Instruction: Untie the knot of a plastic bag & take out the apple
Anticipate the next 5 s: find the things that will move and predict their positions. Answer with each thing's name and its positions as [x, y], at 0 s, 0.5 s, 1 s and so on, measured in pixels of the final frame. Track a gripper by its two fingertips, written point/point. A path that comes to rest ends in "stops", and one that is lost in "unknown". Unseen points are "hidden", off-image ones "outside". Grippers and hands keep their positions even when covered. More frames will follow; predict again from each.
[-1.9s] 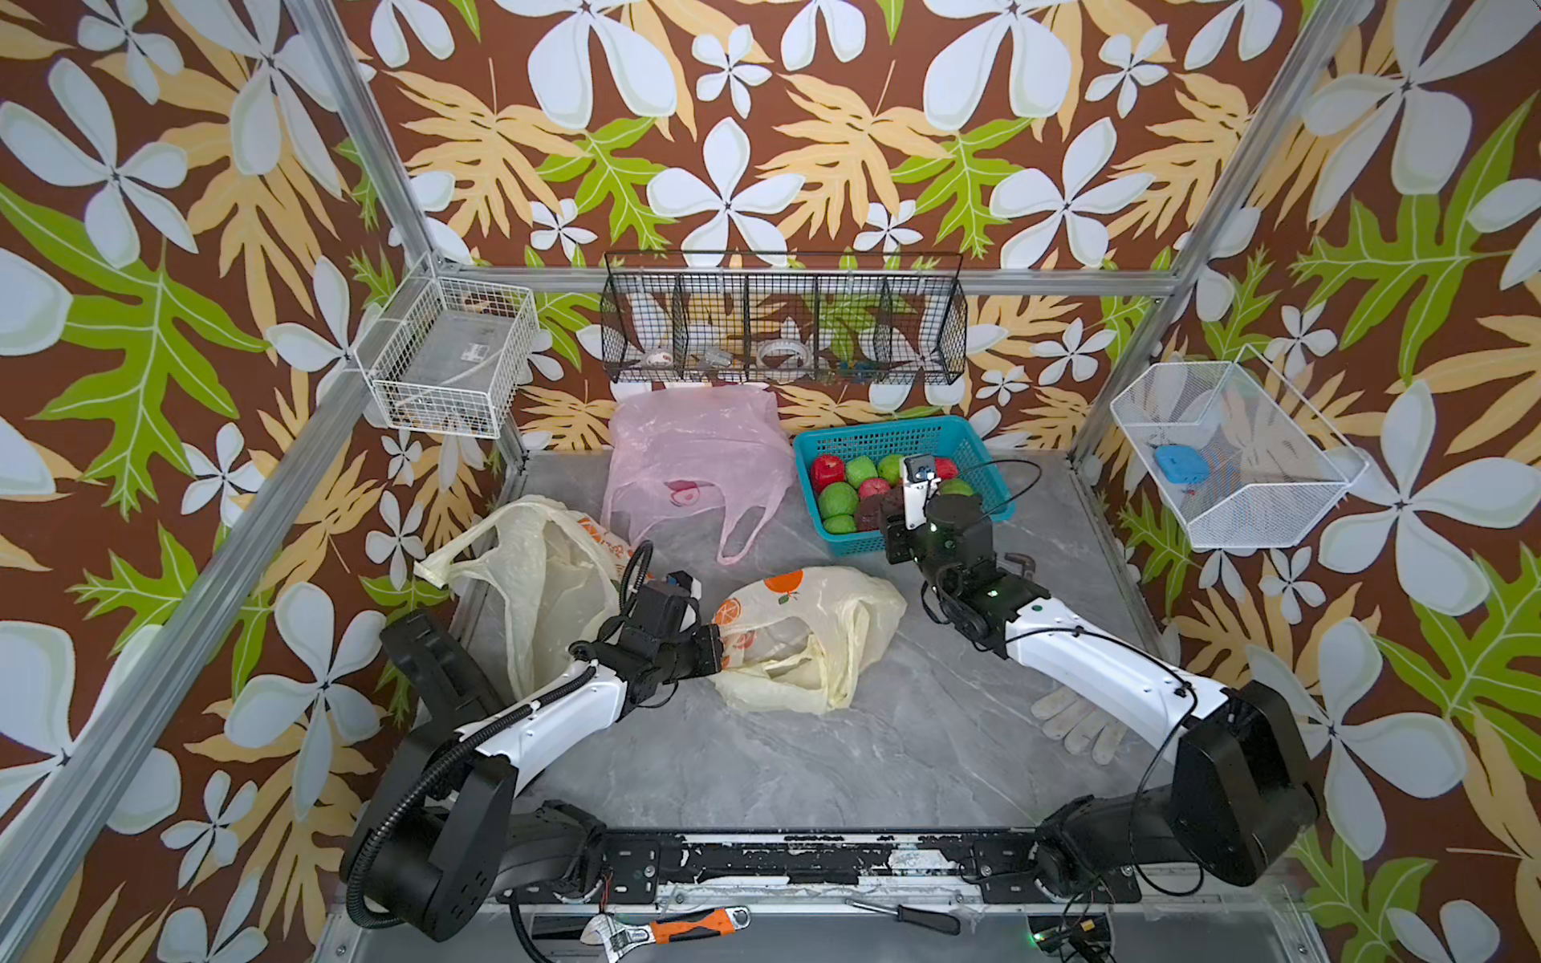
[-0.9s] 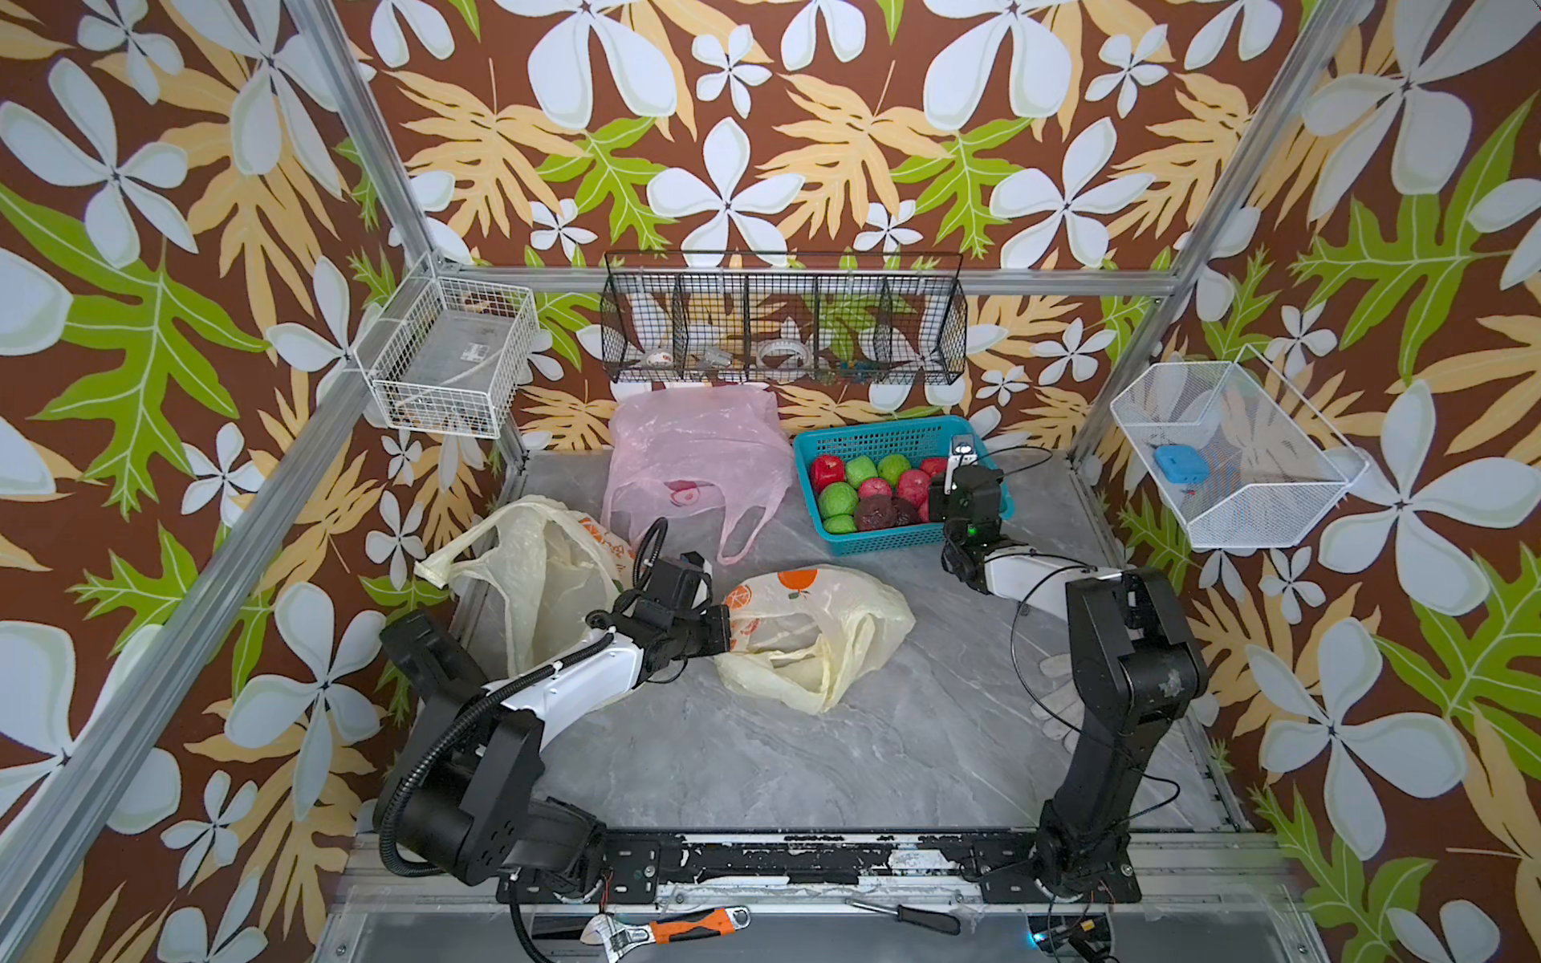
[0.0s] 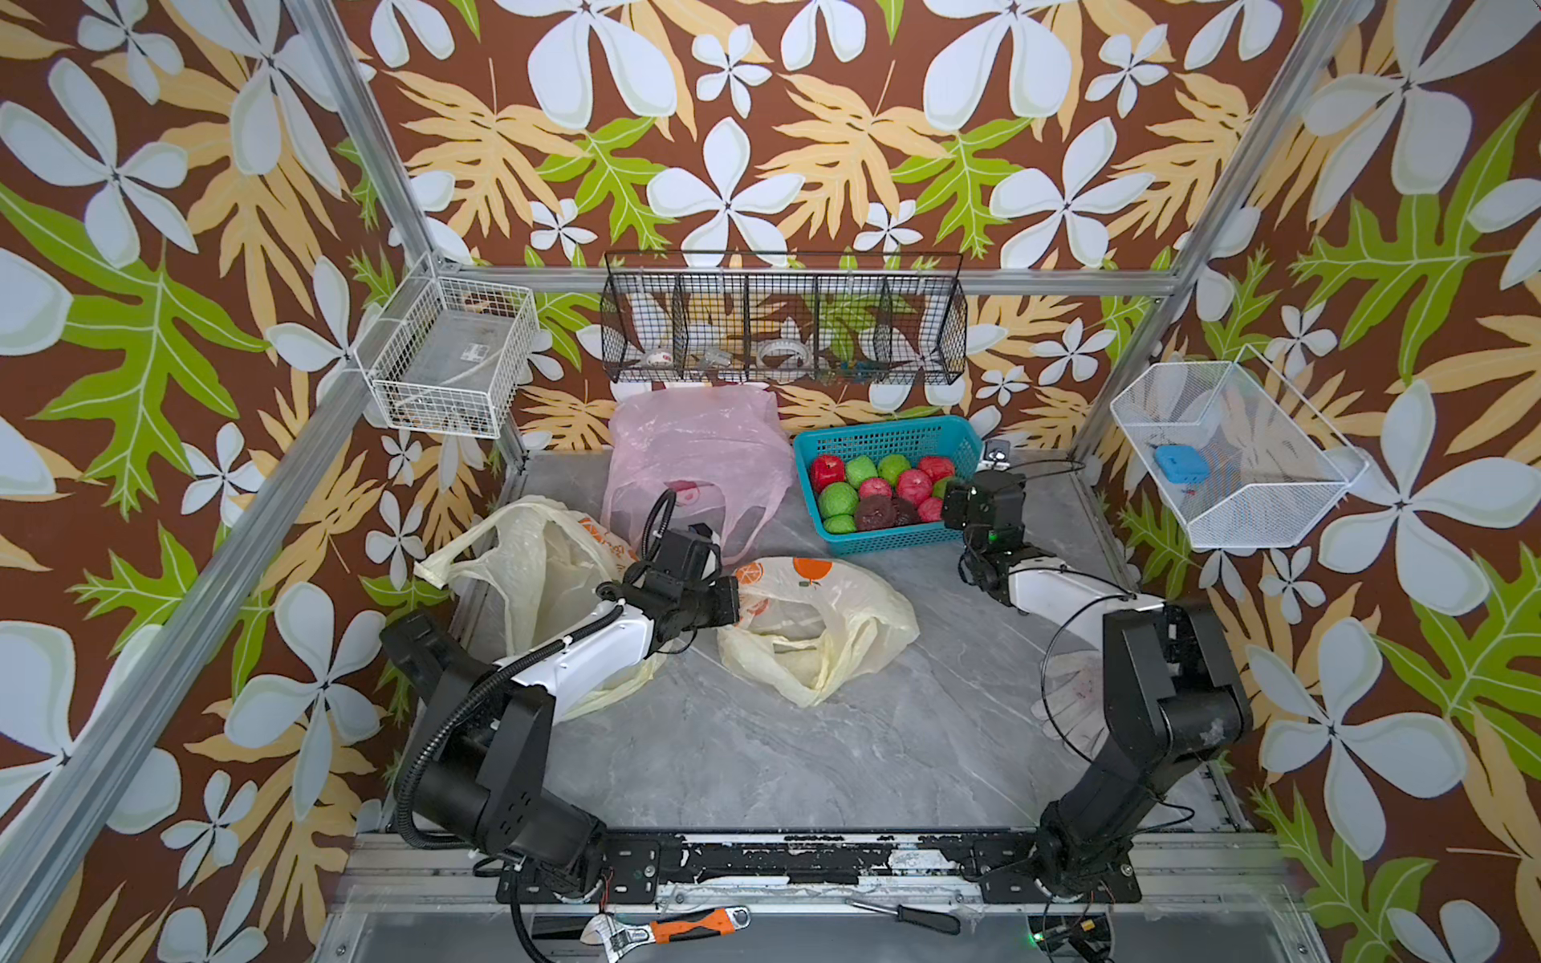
robot's left gripper: [735, 601]/[737, 601] [734, 597]/[736, 597] [737, 595]/[740, 595] [732, 626]/[735, 626] [732, 645]/[735, 645] [736, 638]/[738, 638] [739, 635]/[741, 634] [736, 642]/[739, 642] [740, 645]/[743, 645] stops
robot's right gripper: [956, 482]/[999, 488] [868, 546]/[911, 544] [809, 593]/[862, 571] [853, 586]/[860, 583] [809, 578]/[812, 576] [817, 575]/[856, 554] [793, 637]/[803, 632] [812, 691]/[817, 688] [788, 635]/[794, 632] [797, 611]/[829, 601] [780, 608]/[817, 592]

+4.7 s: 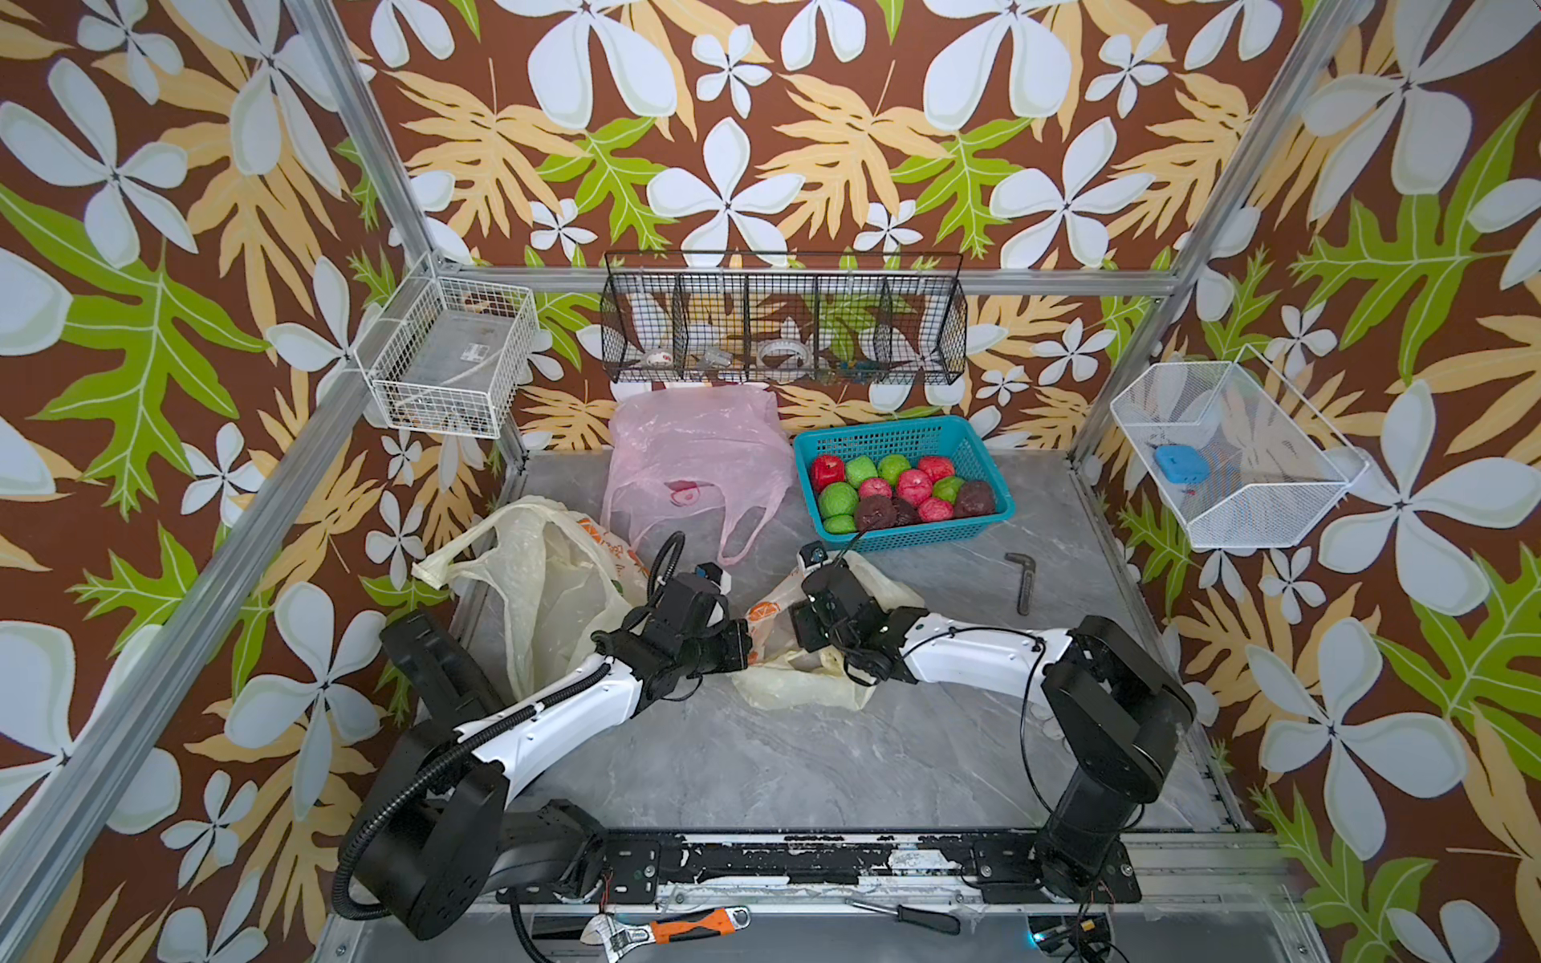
red apple: hidden hidden hidden [783, 619] [850, 542] hidden hidden [927, 503] stops
robot's left gripper: [750, 643]/[752, 643] [750, 654]/[752, 653] [753, 631]/[755, 631] [753, 624]/[755, 623] [738, 636]/[740, 635] [732, 657]/[734, 657] [744, 630]/[746, 630] [735, 640]/[738, 640] [719, 660]/[722, 660] stops
robot's right gripper: [792, 612]/[826, 599] [778, 603]/[808, 590] [770, 605]/[795, 593] [767, 607]/[792, 591] [825, 530]/[854, 518] [873, 498]/[904, 493] [901, 481]/[937, 478] [900, 480]/[943, 476] [888, 527]/[932, 523] [864, 617]/[879, 611] [772, 663]/[780, 658]

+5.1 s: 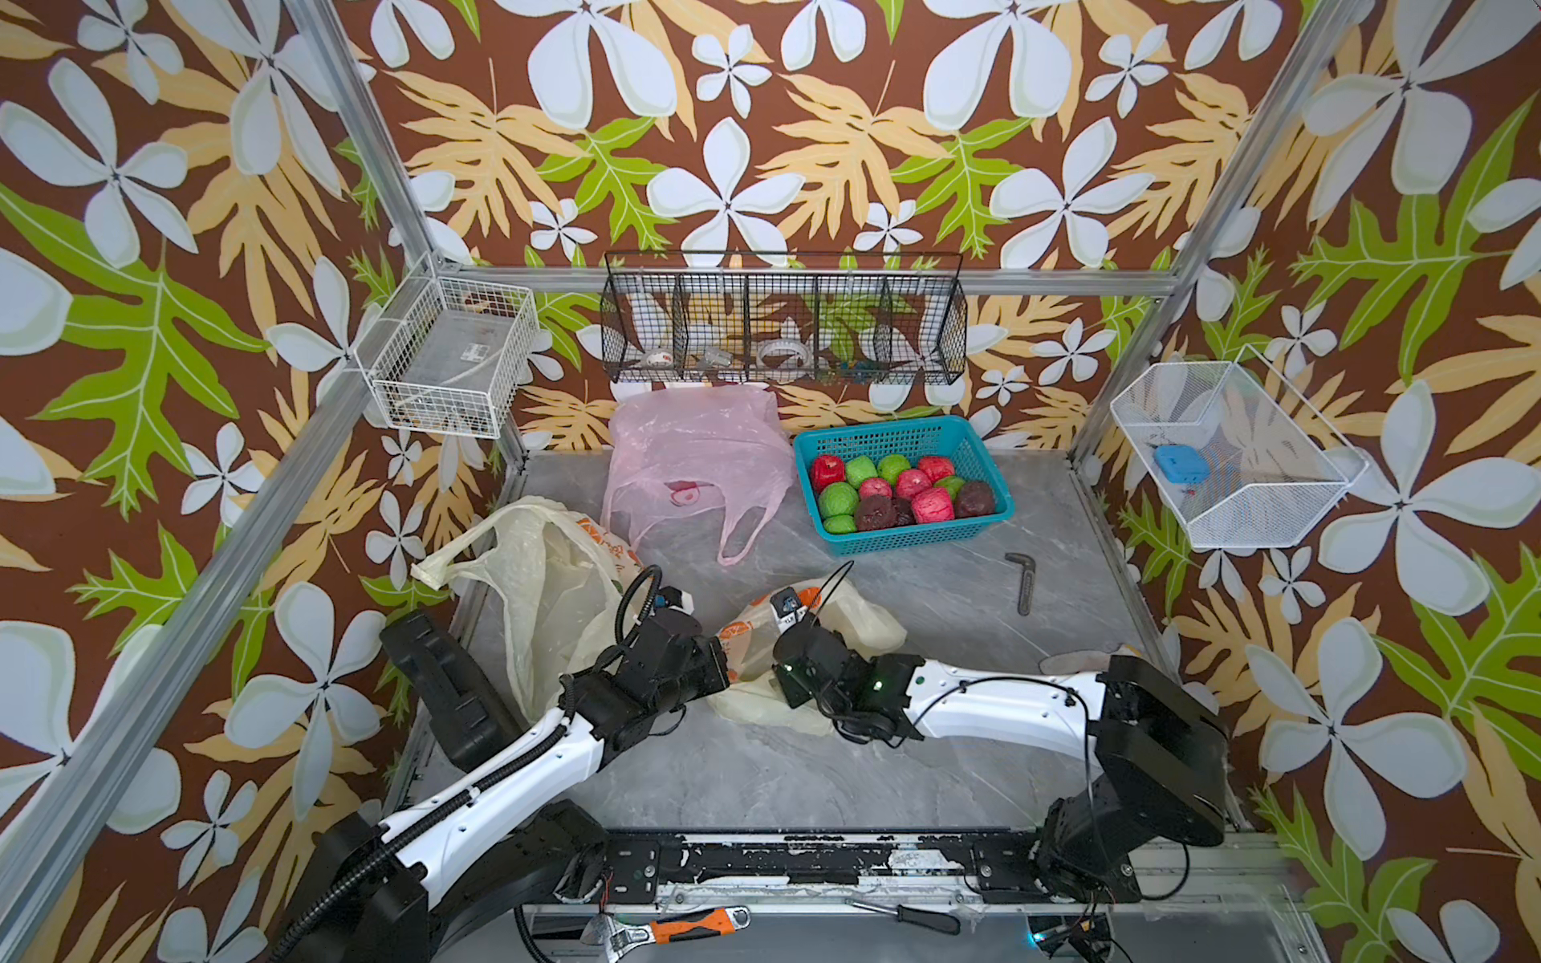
robot's left gripper: [723, 658]/[725, 657] [722, 692]/[725, 692] [732, 695]/[734, 695] [742, 692]/[745, 692] [746, 695]/[748, 695] [749, 677]/[751, 677] [766, 676]/[768, 675] [762, 694]/[764, 694] [760, 708]/[762, 708] [750, 694]/[752, 693] [745, 667]/[747, 666]
robot's right gripper: [783, 651]/[790, 647] [838, 603]/[851, 597] [831, 631]/[839, 627] [821, 641]/[862, 628] [812, 642]/[834, 634] [805, 641]/[818, 633] [790, 632]/[791, 631] [798, 597]/[831, 589] [773, 607]/[811, 593] [774, 608]/[798, 598] [759, 631]/[798, 611]

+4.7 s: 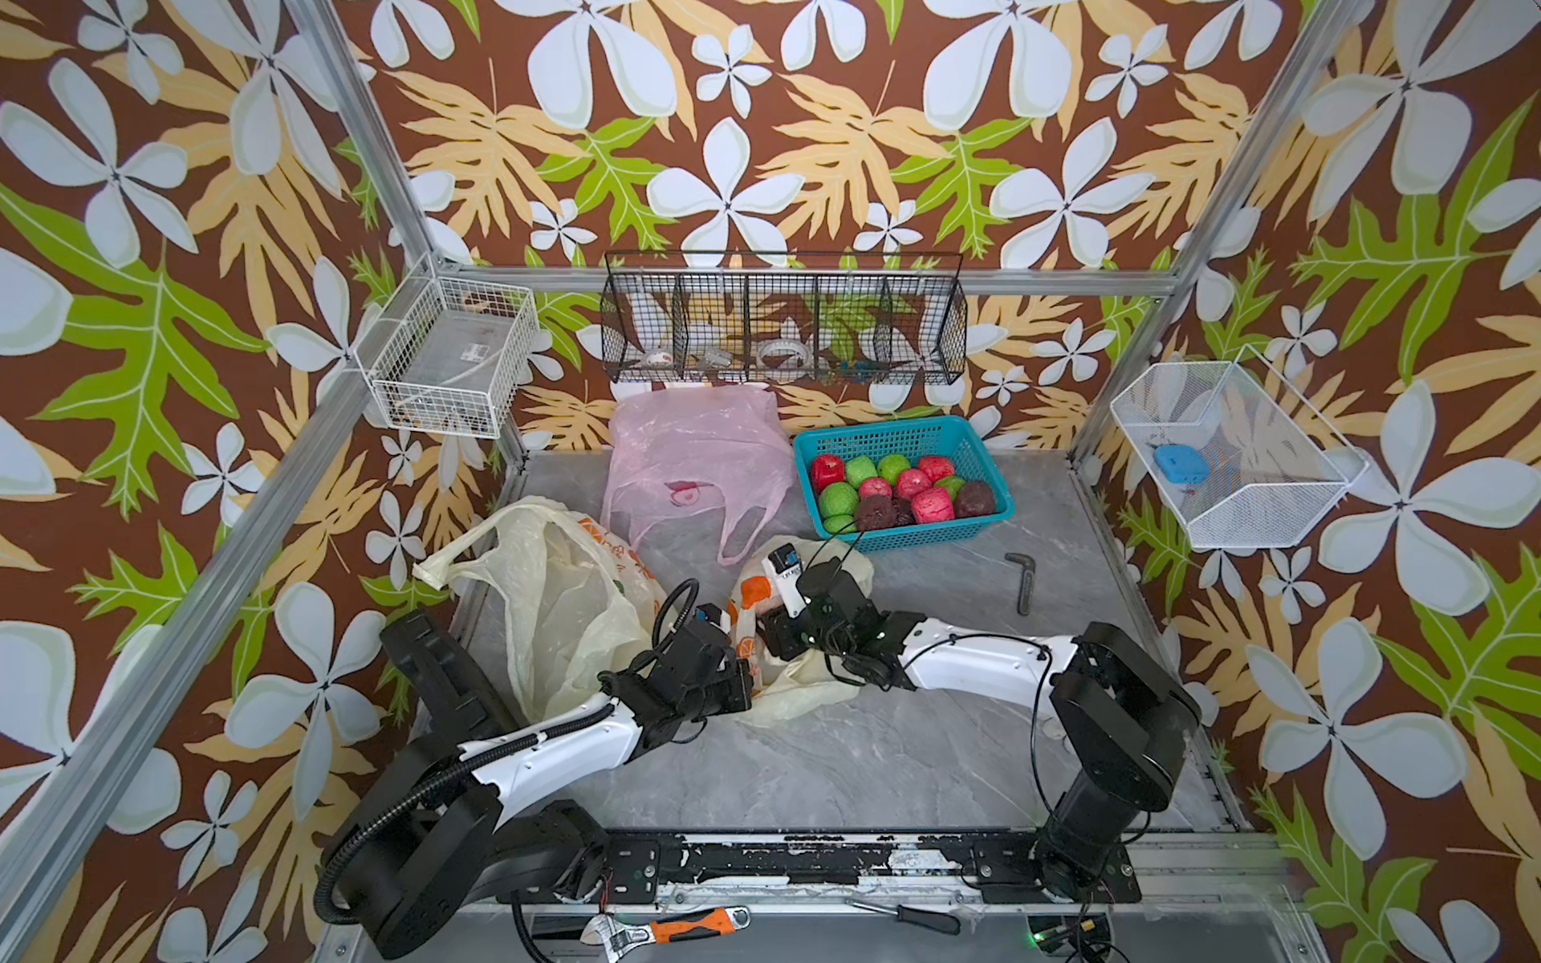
cream plastic bag with orange fruit print: [802, 633] [798, 629] [794, 628] [789, 638] [784, 640] [782, 638] [780, 639] [778, 640] [776, 639] [768, 633] [763, 627]
robot's left gripper: [750, 682]/[752, 681] [737, 669]/[740, 669] [735, 670]/[738, 670] [733, 677]/[735, 676] [728, 686]/[730, 686] [730, 688]/[732, 688] [735, 680]/[737, 680] [735, 683]/[738, 683] [730, 692]/[732, 691] [728, 696]/[730, 696] [715, 700]/[717, 699]
robot's right gripper: [751, 622]/[777, 607] [776, 612]/[813, 595] [764, 652]/[771, 648] [731, 612]/[737, 611] [732, 586]/[772, 582] [736, 588]/[771, 583] [737, 617]/[746, 615] [710, 601]/[738, 599] [722, 580]/[765, 577] [724, 589]/[754, 582] [758, 538]/[770, 533]

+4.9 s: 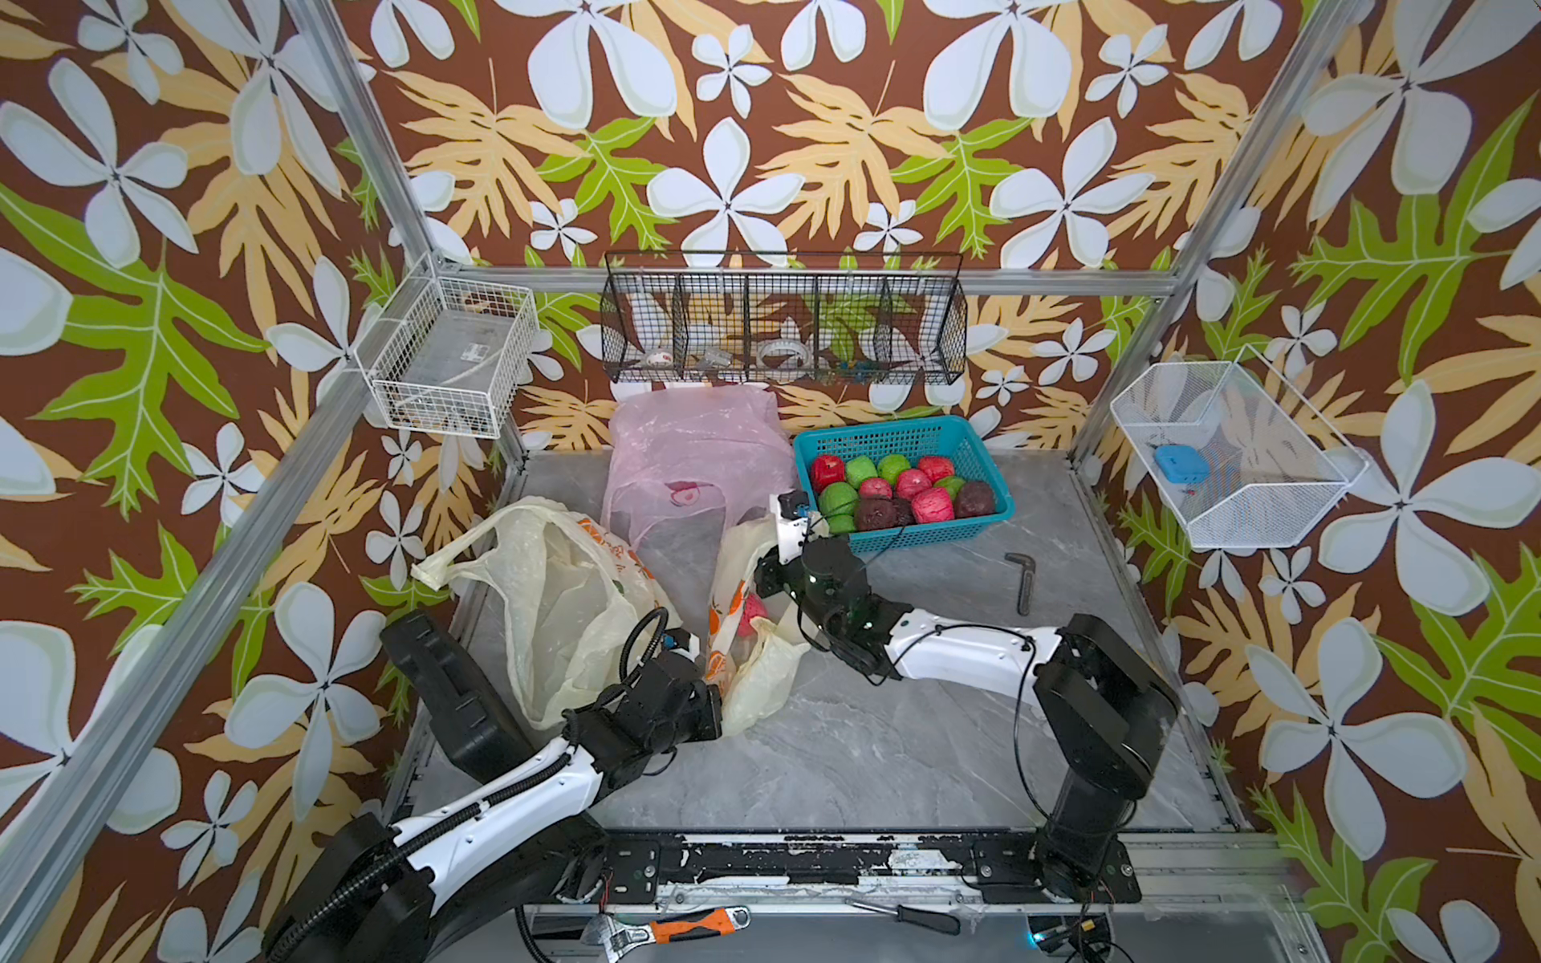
cream plastic bag with orange fruit print: [758, 626] [782, 631] [805, 635] [824, 652] [825, 647] [826, 641] [820, 637] [814, 637] [808, 638] [797, 634] [791, 625]
pinkish-red apple: [751, 616] hidden hidden hidden hidden hidden hidden hidden [772, 646] [779, 623] [829, 534]
robot's left gripper: [718, 704]/[721, 704] [713, 692]/[716, 691] [734, 669]/[737, 669] [735, 676]/[738, 676] [736, 672]/[739, 672] [748, 672]/[751, 672] [745, 673]/[748, 673] [743, 674]/[745, 674] [726, 662]/[728, 662] [706, 627]/[709, 626] [700, 610]/[721, 607]
robot's right gripper: [747, 531]/[760, 526] [785, 587]/[816, 578] [789, 661]/[821, 646] [792, 733]/[800, 727] [782, 689]/[790, 684] [775, 646]/[786, 639] [767, 638]/[796, 618] [747, 657]/[772, 631] [767, 649]/[785, 629] [761, 652]/[780, 628] [813, 553]/[837, 536]

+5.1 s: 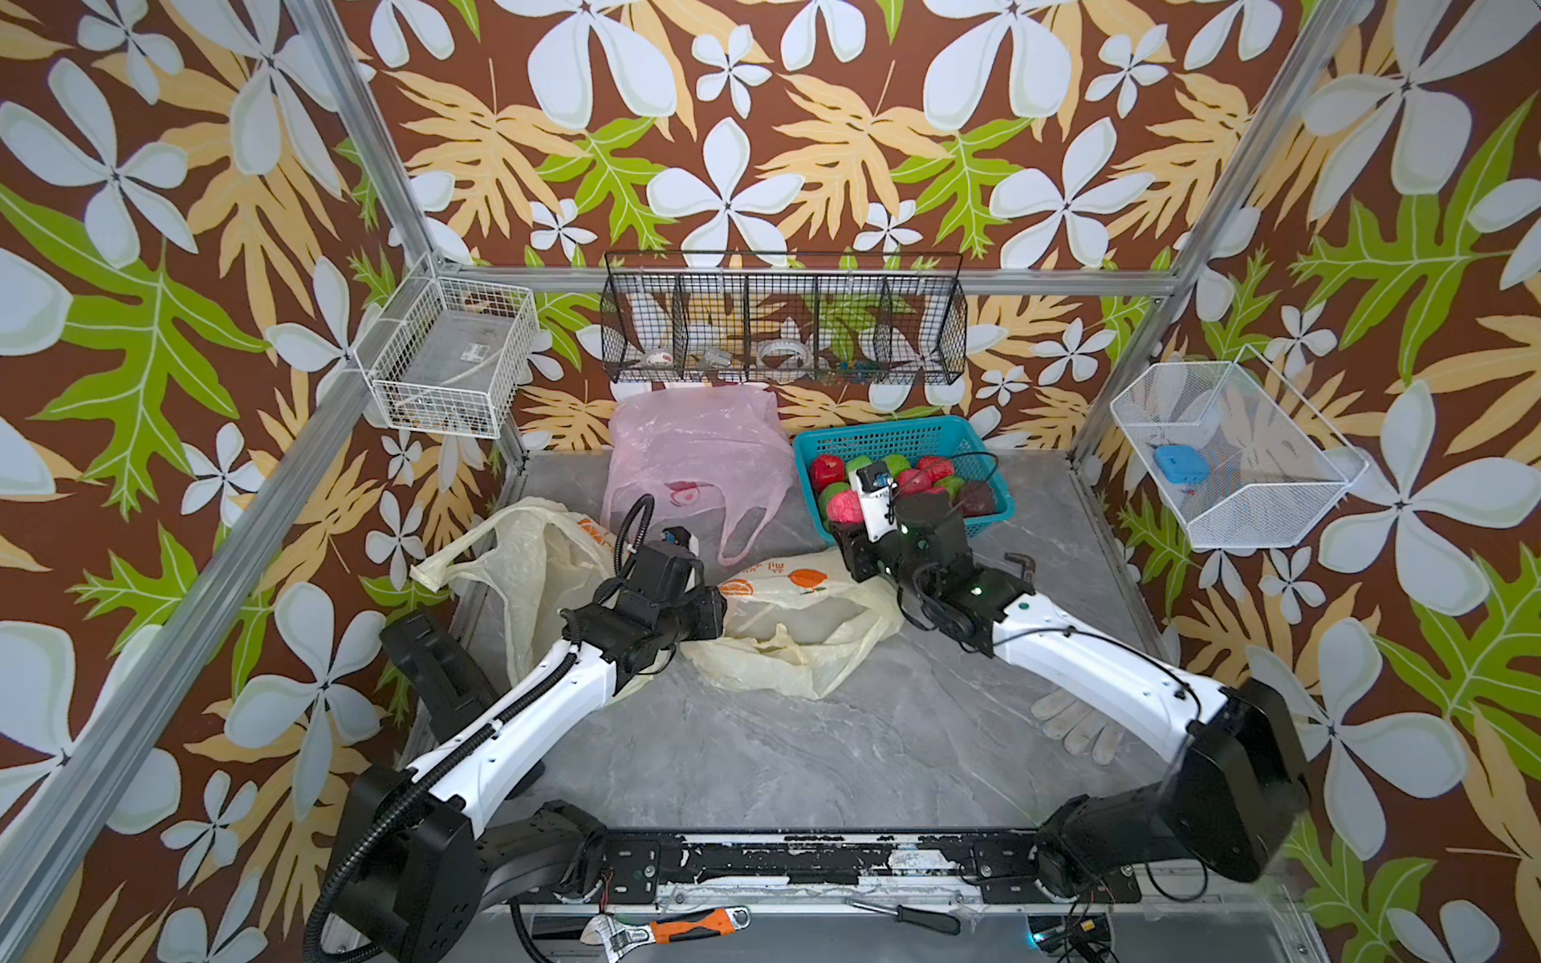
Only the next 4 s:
pinkish-red apple: [848, 510] hidden hidden [853, 469] stops
robot's left gripper: [700, 607]/[727, 605] [705, 608]/[740, 618] [687, 600]/[724, 613] [617, 567]/[685, 561] [587, 594]/[655, 584] [570, 604]/[635, 590] [573, 598]/[636, 589] stops
robot's right gripper: [830, 526]/[856, 514] [825, 477]/[853, 472] [827, 470]/[865, 462] [882, 514]/[932, 506] [1010, 596]/[1076, 623] [994, 596]/[1058, 610] [980, 593]/[1045, 597] [976, 582]/[1037, 583] [972, 584]/[1032, 584]

